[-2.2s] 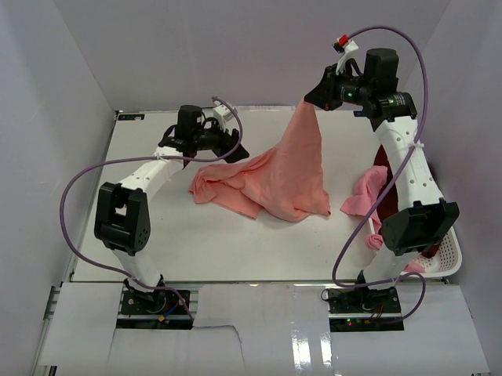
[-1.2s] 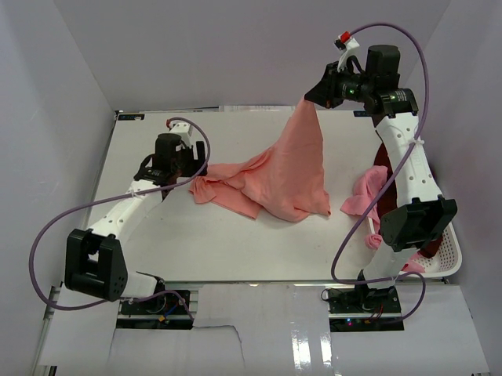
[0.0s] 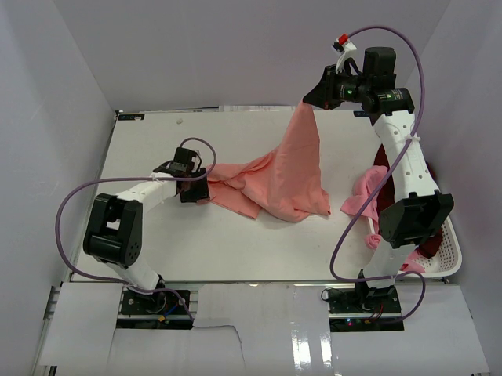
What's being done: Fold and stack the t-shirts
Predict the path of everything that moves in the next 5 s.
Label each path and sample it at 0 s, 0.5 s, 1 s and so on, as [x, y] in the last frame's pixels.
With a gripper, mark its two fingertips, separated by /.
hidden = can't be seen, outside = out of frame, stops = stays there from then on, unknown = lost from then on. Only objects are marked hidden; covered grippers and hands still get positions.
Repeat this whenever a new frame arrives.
salmon t-shirt: [275, 176] [275, 176] [275, 177] [275, 177] [275, 177] [273, 175] [266, 169] [259, 162] [262, 132] [284, 162] [288, 228]
robot's left gripper: [197, 200]/[209, 198] [200, 196]/[212, 194] [200, 197]/[212, 195] [202, 196]/[210, 195] [201, 201]/[210, 199] [207, 195]/[207, 195] [196, 164]/[196, 164] [159, 139]/[159, 139] [150, 99]/[150, 99] [146, 125]/[146, 125] [104, 133]/[104, 133]
robot's right gripper: [304, 99]/[304, 99] [304, 99]/[304, 99] [303, 100]/[303, 100] [303, 100]/[303, 100] [303, 100]/[303, 100] [303, 100]/[303, 100] [305, 111]/[305, 111] [328, 107]/[328, 107] [348, 59]/[348, 59] [407, 126]/[407, 126] outside

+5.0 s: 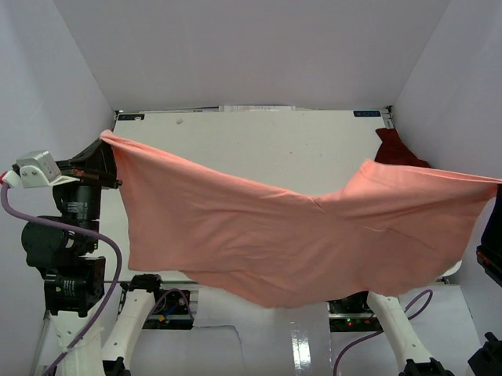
salmon t-shirt: [289, 229] [278, 216] [278, 230] [278, 245] [281, 250] [261, 245] [250, 240] [242, 215] [238, 206] [237, 203] [235, 203]
robot's left gripper: [106, 133]/[106, 133] [88, 140]/[88, 140] [87, 139]/[87, 139] [46, 139]/[46, 139] [96, 137]/[96, 137] [150, 152]/[150, 152] [174, 160]/[174, 160] [161, 136]/[161, 136] [160, 139]/[160, 139] [159, 126]/[165, 124] [145, 127]/[163, 118]
robot's right gripper: outside outside [493, 148]/[493, 148] outside [495, 171]/[495, 171] [327, 146]/[327, 146] [303, 144]/[303, 144] [304, 119]/[304, 119] [304, 121]/[304, 121] [306, 122]/[306, 122] [305, 126]/[305, 126]

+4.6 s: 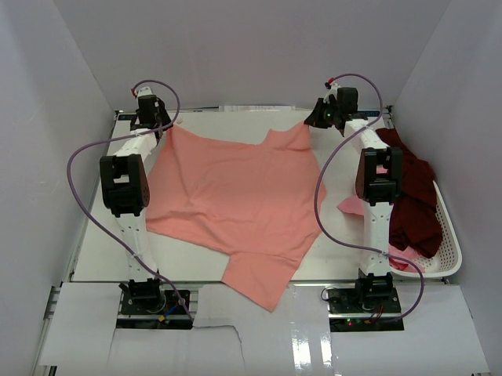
salmon t-shirt: [236, 202] [235, 203] [235, 203] [235, 203] [233, 201] [230, 198] [228, 192] [231, 190] [231, 191] [230, 193] [228, 197]
robot's left gripper: [156, 126]/[166, 121] [145, 128]/[163, 119] [146, 131]/[156, 119] [161, 137]/[167, 129] [167, 132]/[167, 132] [162, 125]/[162, 125] [158, 110]/[158, 110] [160, 119]/[160, 119] [158, 119]/[158, 119] stops
robot's right gripper: [306, 122]/[306, 122] [305, 126]/[305, 126] [304, 125]/[304, 125] [304, 125]/[304, 125] [305, 125]/[305, 125] [305, 126]/[305, 126] [308, 114]/[308, 114] [307, 114]/[307, 114] [304, 111]/[304, 111] [293, 125]/[293, 125] [293, 137]/[293, 137]

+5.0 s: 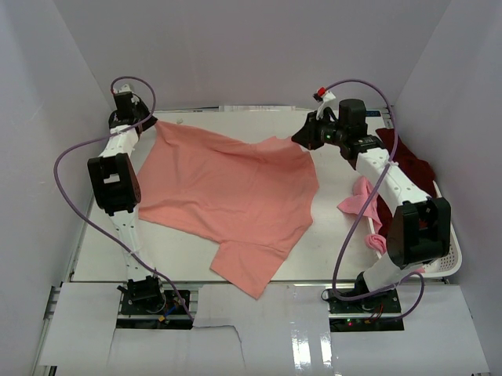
salmon t-shirt: [227, 197] [227, 200] [225, 201] [223, 204] [222, 206] [221, 208] [220, 211] [220, 211] [221, 211] [223, 210] [233, 199]
robot's left gripper: [155, 119]/[155, 119] [154, 127]/[154, 127] [151, 123]/[151, 123] [150, 129]/[150, 129] [149, 146]/[149, 146] [149, 152]/[149, 152] [143, 164]/[143, 164] [141, 161]/[141, 161] [144, 159]/[144, 158] [146, 139]/[148, 138] [159, 139]/[160, 137]
robot's right gripper: [293, 138]/[293, 138] [289, 148]/[289, 148] [292, 155]/[292, 155] [290, 171]/[290, 171] [285, 196]/[285, 196] [282, 219]/[282, 219] [284, 229]/[294, 227] [287, 194]/[303, 194] [300, 185]/[315, 187] [306, 184]/[310, 184] [309, 162]/[311, 163]

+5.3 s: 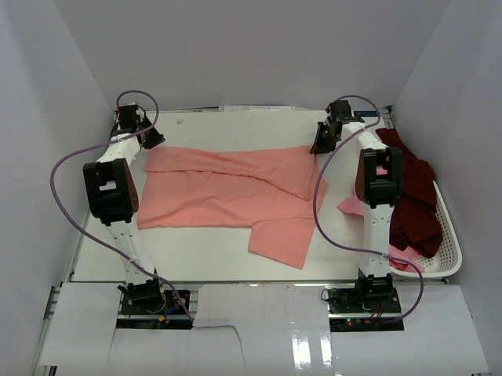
salmon t-shirt: [238, 193] [241, 191] [246, 185] [250, 179] [250, 179] [250, 179] [250, 179] [250, 179] [250, 178] stops
robot's left gripper: [162, 140]/[163, 139] [165, 148]/[166, 147] [164, 146]/[165, 145] [158, 137]/[167, 130] [154, 132]/[163, 125] [174, 170]/[178, 165] [174, 170]/[177, 168] [170, 177]/[172, 175] [168, 175]/[170, 173] [163, 171]/[165, 169] [157, 169]/[159, 167]
robot's right gripper: [312, 153]/[314, 153] [314, 149]/[315, 150] [320, 143]/[321, 144] [315, 130]/[328, 137] [323, 127]/[331, 130] [316, 170]/[320, 171] [324, 179]/[324, 179] [324, 180]/[326, 181] [321, 178]/[328, 180] [317, 175]/[331, 180] [317, 175]/[331, 180]

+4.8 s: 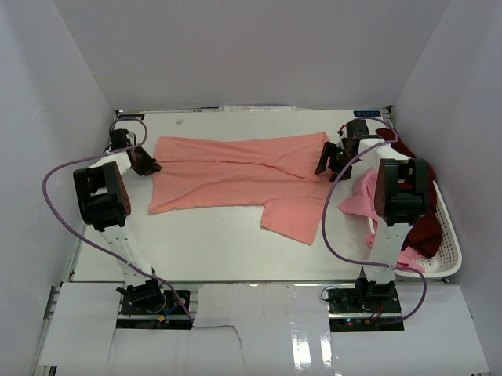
salmon t-shirt: [249, 175] [249, 175] [249, 175] [249, 175] [251, 177] [255, 181] [259, 184] [261, 185] stops
robot's left gripper: [157, 169]/[159, 168] [161, 169]/[164, 165] [168, 158]/[173, 154] [177, 193]/[178, 193] [175, 192]/[176, 192] [171, 189]/[171, 189] [171, 193]/[172, 192] [166, 191]/[167, 190] [165, 191]/[166, 191] [162, 164]/[163, 163] [213, 134]/[215, 132]
robot's right gripper: [317, 175]/[331, 180] [316, 173]/[331, 179] [302, 168]/[318, 173] [309, 198]/[309, 198] [310, 205]/[311, 205] [316, 209]/[318, 210] [322, 212]/[325, 213] [328, 215]/[331, 215] [329, 216]/[332, 217] [316, 188]/[330, 191] [292, 155]/[307, 157]

